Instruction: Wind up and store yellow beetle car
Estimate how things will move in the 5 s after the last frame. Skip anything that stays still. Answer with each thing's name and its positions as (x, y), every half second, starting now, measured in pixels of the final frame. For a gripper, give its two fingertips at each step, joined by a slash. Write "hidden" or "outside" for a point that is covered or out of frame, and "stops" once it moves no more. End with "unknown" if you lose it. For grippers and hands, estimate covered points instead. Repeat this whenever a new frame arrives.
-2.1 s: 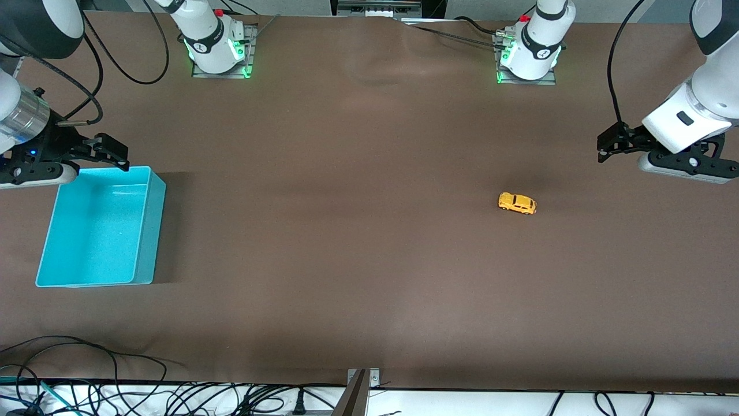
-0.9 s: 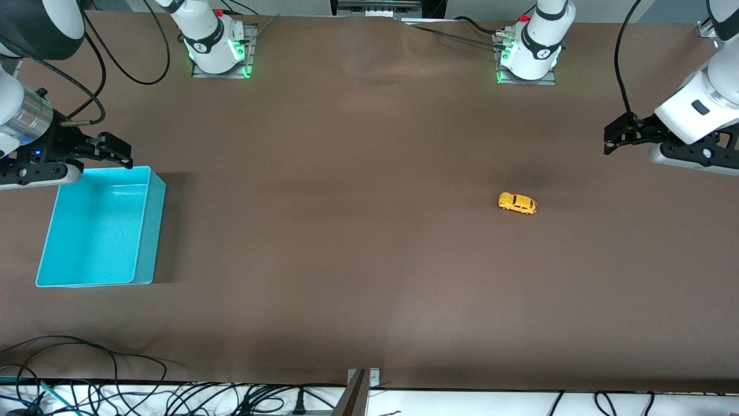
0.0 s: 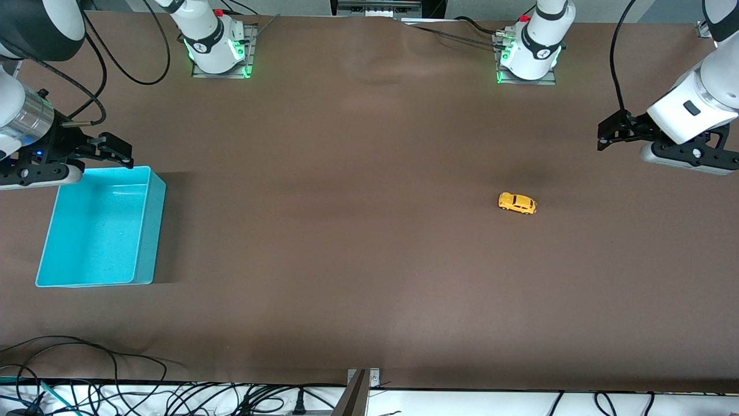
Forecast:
robot's left gripper: (601, 145)/(647, 154) (602, 145)/(647, 154) (604, 146)/(650, 155) (604, 147)/(650, 156) (604, 147)/(650, 156) (603, 147)/(649, 156) (603, 147)/(649, 156) (601, 147)/(647, 156) (590, 148)/(634, 159) (579, 148)/(623, 160) (565, 153)/(607, 167)

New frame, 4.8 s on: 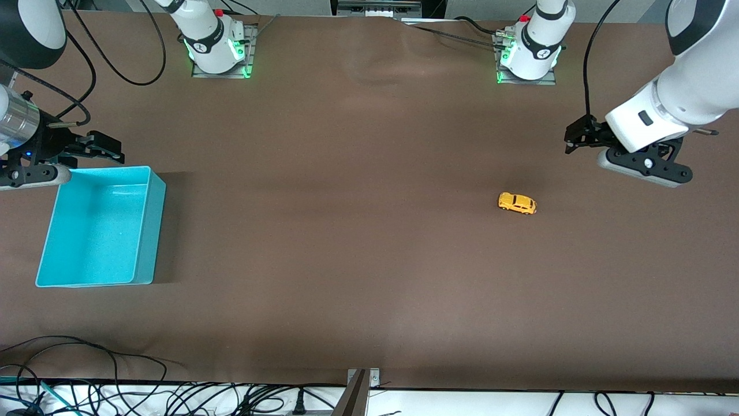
yellow toy beetle car: (517, 203) (517, 203) (517, 203) (517, 203) (517, 203) (517, 203) (519, 203) (522, 202) (525, 201) (542, 202) (570, 202)
robot's left gripper: (570, 148)/(613, 161) (560, 166)/(600, 182) (550, 179)/(576, 207) (536, 187)/(546, 218) (525, 187)/(527, 216) (522, 192)/(522, 215) (520, 196)/(520, 210) (522, 195)/(522, 208) (526, 193)/(527, 206) (537, 193)/(539, 206) (574, 194)/(576, 208)

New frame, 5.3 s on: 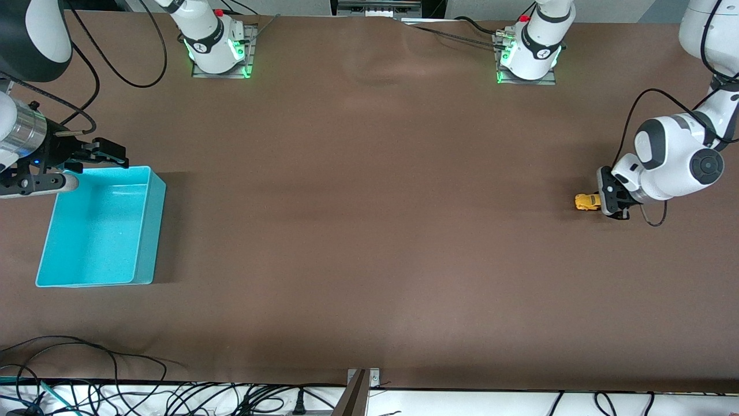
yellow toy beetle car: (592, 202) (601, 203) (605, 203) (587, 205) (491, 212) (295, 238) (213, 254) (191, 262) stops
robot's left gripper: (597, 195)/(599, 209) (607, 196)/(609, 210) (611, 196)/(613, 210) (613, 186)/(617, 211) (625, 186)/(628, 217) (601, 195)/(607, 230) (565, 196)/(571, 232) (559, 186)/(575, 222) (554, 164)/(592, 189) (592, 126)/(641, 141) (602, 123)/(651, 131)
robot's right gripper: (83, 169)/(125, 164) (85, 170)/(126, 165) (84, 170)/(126, 165) (85, 170)/(126, 165) (85, 170)/(126, 165) (82, 171)/(124, 165) (88, 176)/(128, 170) (101, 193)/(140, 182) (122, 231)/(153, 206) (143, 252)/(165, 223) (159, 267)/(177, 237)

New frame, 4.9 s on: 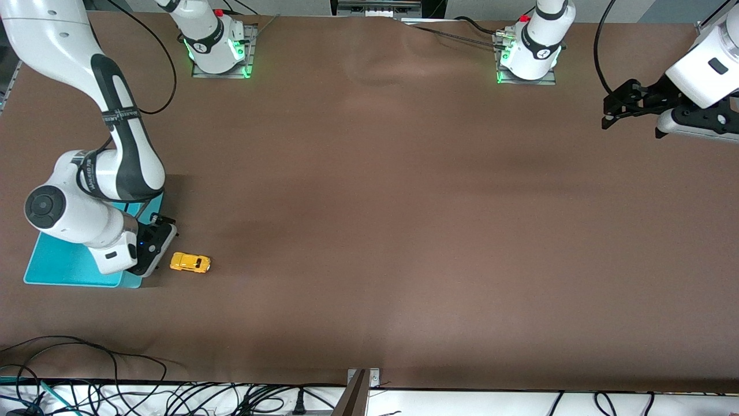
yellow toy beetle car: (191, 262) (191, 262) (190, 262) (189, 263) (187, 263) (178, 260) (148, 248) (116, 240) (105, 234) (109, 229) (112, 226)
robot's left gripper: (605, 124)/(654, 132) (600, 123)/(648, 131) (604, 119)/(652, 126) (615, 113)/(665, 121) (614, 110)/(664, 118) (614, 108)/(664, 115) (616, 106)/(667, 113) stops
robot's right gripper: (156, 265)/(174, 235) (174, 270)/(190, 240) (177, 274)/(192, 245) (183, 274)/(196, 249) (187, 271)/(194, 257) (173, 264)/(180, 249) (143, 253)/(149, 237) (106, 247)/(111, 231) (104, 240)/(107, 224) (108, 235)/(110, 219) (107, 232)/(109, 217)

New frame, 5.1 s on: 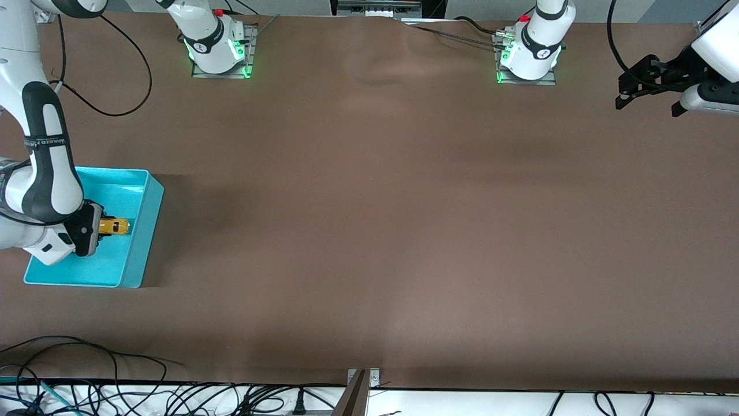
robot's right gripper: (108, 233)/(110, 218) (110, 235)/(112, 220) (112, 235)/(114, 220) (110, 238)/(113, 217) (97, 236)/(103, 209) (83, 224)/(98, 197) (90, 222)/(114, 198) (103, 209)/(136, 194) (109, 180)/(151, 179) (105, 149)/(148, 151) (115, 141)/(157, 145)

